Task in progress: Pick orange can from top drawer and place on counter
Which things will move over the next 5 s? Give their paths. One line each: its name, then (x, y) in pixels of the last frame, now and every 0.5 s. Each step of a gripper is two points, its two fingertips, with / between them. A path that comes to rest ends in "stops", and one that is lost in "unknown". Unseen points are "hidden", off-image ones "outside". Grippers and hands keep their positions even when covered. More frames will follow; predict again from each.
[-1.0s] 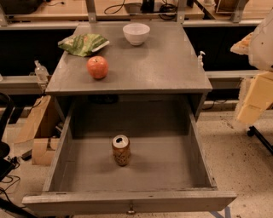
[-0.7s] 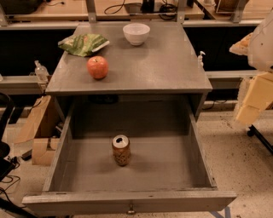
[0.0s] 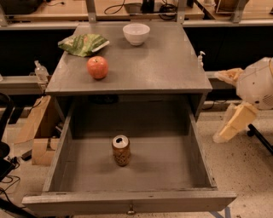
robot gripper: (215, 75)/(216, 140) (197, 85)/(193, 143) (185, 88)/(181, 145) (179, 90)/(176, 146) (164, 97)/(161, 148) (148, 106)/(146, 156) (132, 116)/(132, 164) (124, 124)/(124, 165) (114, 135)/(113, 157) (112, 135)/(111, 155) (113, 133)/(112, 153)

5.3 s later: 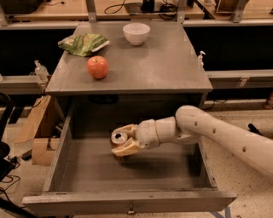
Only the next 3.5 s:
orange soda can: (120, 146) (136, 114) (150, 81) (150, 68) (150, 55) (150, 47) (150, 50) (149, 53)
robot gripper: (114, 132)/(113, 151) (131, 97)/(128, 117) (145, 62)/(139, 81) (145, 50)/(140, 67) (146, 38)/(141, 52) (146, 32)/(141, 44) (145, 36)/(141, 47) (145, 40)/(140, 51)

